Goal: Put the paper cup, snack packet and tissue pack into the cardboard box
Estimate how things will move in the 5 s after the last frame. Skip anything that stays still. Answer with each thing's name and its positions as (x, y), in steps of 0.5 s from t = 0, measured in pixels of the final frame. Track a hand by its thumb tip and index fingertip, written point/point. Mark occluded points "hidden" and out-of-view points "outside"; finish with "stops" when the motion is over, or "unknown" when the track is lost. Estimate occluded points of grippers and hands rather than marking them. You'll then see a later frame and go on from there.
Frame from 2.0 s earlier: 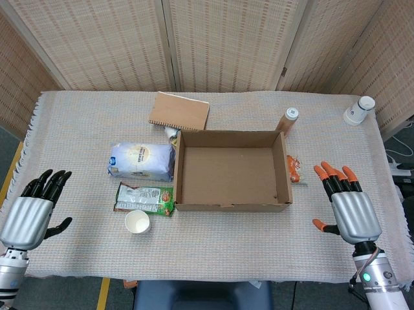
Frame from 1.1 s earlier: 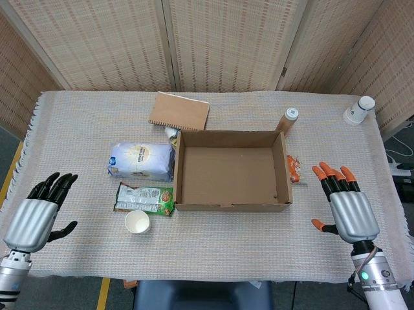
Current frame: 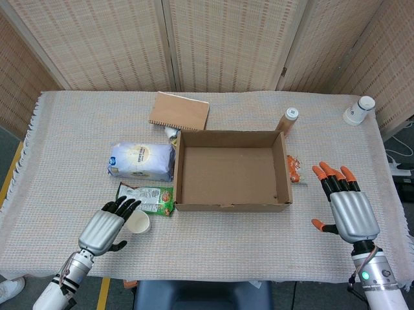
white paper cup: (138, 222) (138, 222) (138, 222) (138, 222) (136, 223) (127, 221) (131, 196) (174, 180) (201, 187) (196, 193) (195, 195)
left robot hand: (126, 242)/(140, 201) (131, 240)/(144, 200) (134, 238)/(147, 200) (135, 238)/(146, 205) (135, 234)/(143, 208) (126, 230)/(133, 208) (130, 207)/(137, 182) (171, 191)/(181, 166) (198, 193)/(210, 162) (170, 195)/(184, 152) (131, 208)/(142, 166)
right robot hand: (312, 220)/(314, 167) (313, 220)/(314, 167) (314, 219)/(315, 166) (315, 218)/(316, 165) (315, 218)/(316, 165) (316, 218)/(317, 165) (316, 217)/(319, 163) (318, 215)/(322, 161) (318, 215)/(323, 160) (316, 216)/(320, 162) (314, 218)/(317, 164)

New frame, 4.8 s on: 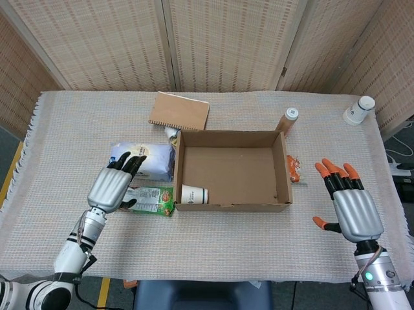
green snack packet: (144, 199) (144, 199) (144, 199) (145, 199) (144, 201) (139, 201) (143, 188) (179, 168) (218, 163) (224, 187) (223, 185)
left robot hand: (136, 200)/(146, 156) (124, 219)/(137, 181) (130, 217)/(143, 183) (135, 214)/(146, 186) (135, 212)/(143, 191) (128, 211)/(134, 193) (130, 199)/(137, 178) (163, 180)/(171, 158) (203, 177)/(208, 156) (212, 183)/(222, 143) (171, 177)/(185, 139)
right robot hand: (314, 218)/(316, 164) (314, 218)/(317, 163) (316, 217)/(319, 163) (317, 216)/(320, 162) (318, 216)/(321, 161) (317, 216)/(321, 161) (317, 216)/(321, 161) (318, 215)/(323, 160) stops

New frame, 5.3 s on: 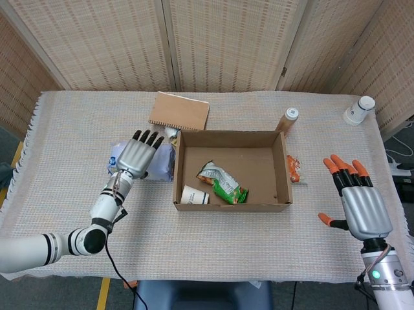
pale blue tissue pack: (141, 161) (141, 161) (141, 161) (138, 160) (139, 153) (153, 141) (212, 160) (236, 170) (240, 163) stops
left robot hand: (147, 174)/(163, 137) (142, 173)/(155, 138) (138, 172)/(147, 138) (130, 171)/(135, 139) (127, 165)/(133, 136) (135, 153)/(146, 121) (191, 170)/(204, 137) (207, 177)/(220, 141) (180, 172)/(192, 130) (132, 188)/(138, 147) (83, 204)/(84, 164)
right robot hand: (320, 214)/(325, 160) (322, 212)/(328, 158) (323, 211)/(329, 158) (323, 211)/(329, 158) (322, 212)/(328, 158) (320, 214)/(325, 159) (320, 214)/(326, 159) (321, 215)/(327, 159) (319, 216)/(324, 161) (316, 218)/(320, 163) (313, 220)/(316, 166)

